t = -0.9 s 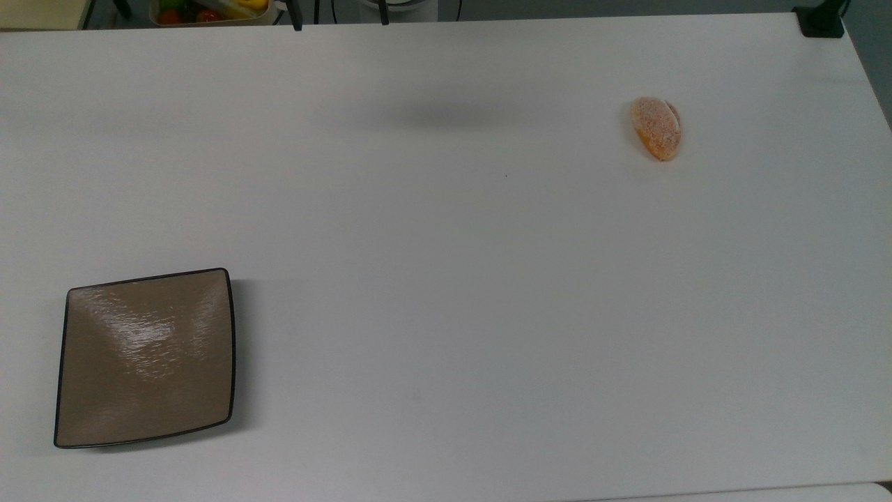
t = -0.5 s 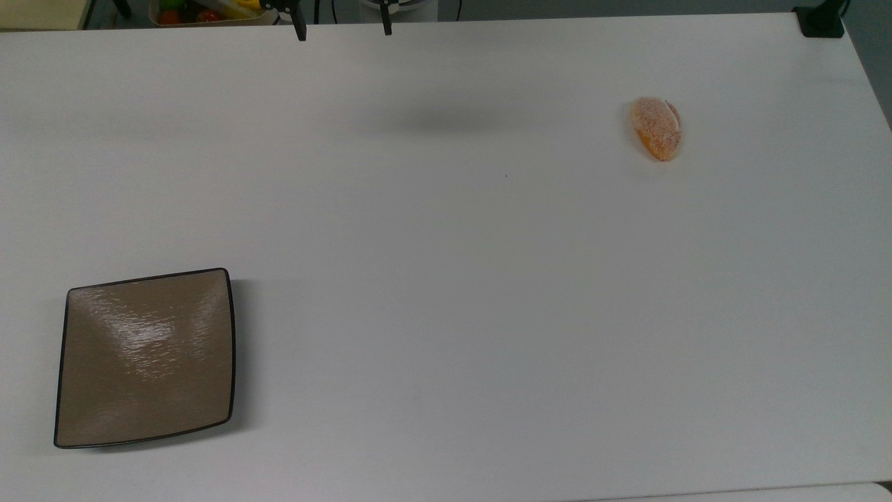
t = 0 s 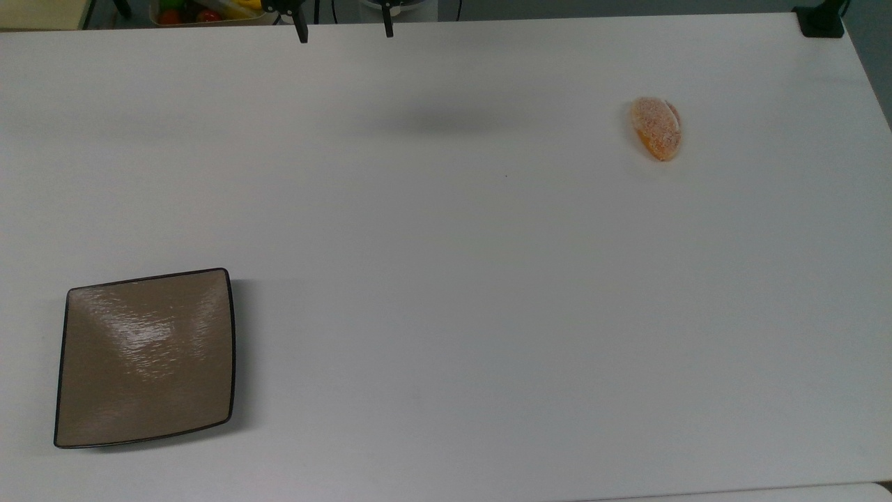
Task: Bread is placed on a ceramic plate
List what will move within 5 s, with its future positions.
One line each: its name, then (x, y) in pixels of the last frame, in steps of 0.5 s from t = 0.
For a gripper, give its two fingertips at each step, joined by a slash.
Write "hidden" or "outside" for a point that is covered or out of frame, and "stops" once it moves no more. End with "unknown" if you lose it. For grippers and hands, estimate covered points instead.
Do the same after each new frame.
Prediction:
gripper: (308, 39)/(385, 34) (315, 36)/(392, 29) (393, 31)/(468, 19) (508, 10)/outside (627, 10)/outside (655, 54)/(715, 35) (644, 94)/(698, 76) (639, 117)/(689, 100) (627, 130)/(674, 116) (641, 129)/(662, 123) (636, 121)/(646, 119)

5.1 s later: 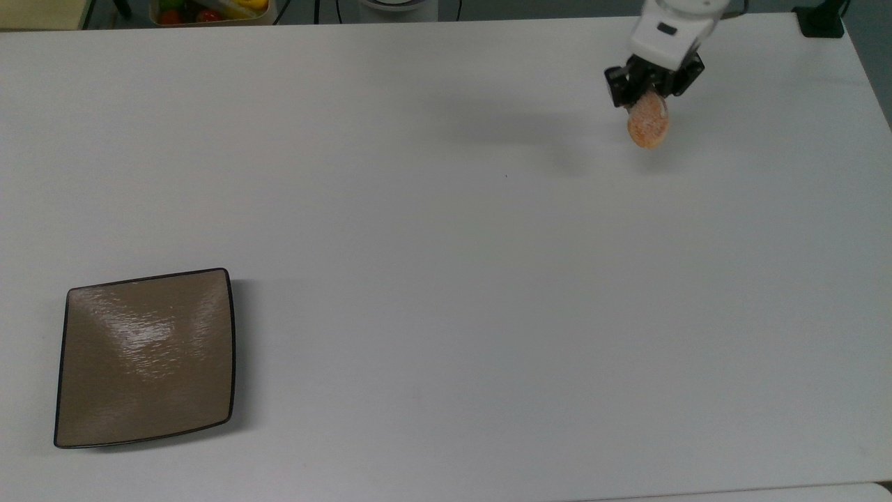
small bread roll: (648, 117) (551, 85) (389, 98) (267, 138) (181, 217) (172, 290) (163, 330) (146, 349) (155, 360) stops
gripper: (632, 117)/(643, 115) (537, 82)/(550, 81) (372, 92)/(387, 91) (262, 124)/(276, 122) (172, 217)/(188, 215) (161, 297)/(180, 295) (162, 339)/(182, 338) (120, 351)/(172, 351) (100, 347)/(176, 351) (49, 265)/(139, 278) (152, 32)/(233, 48)

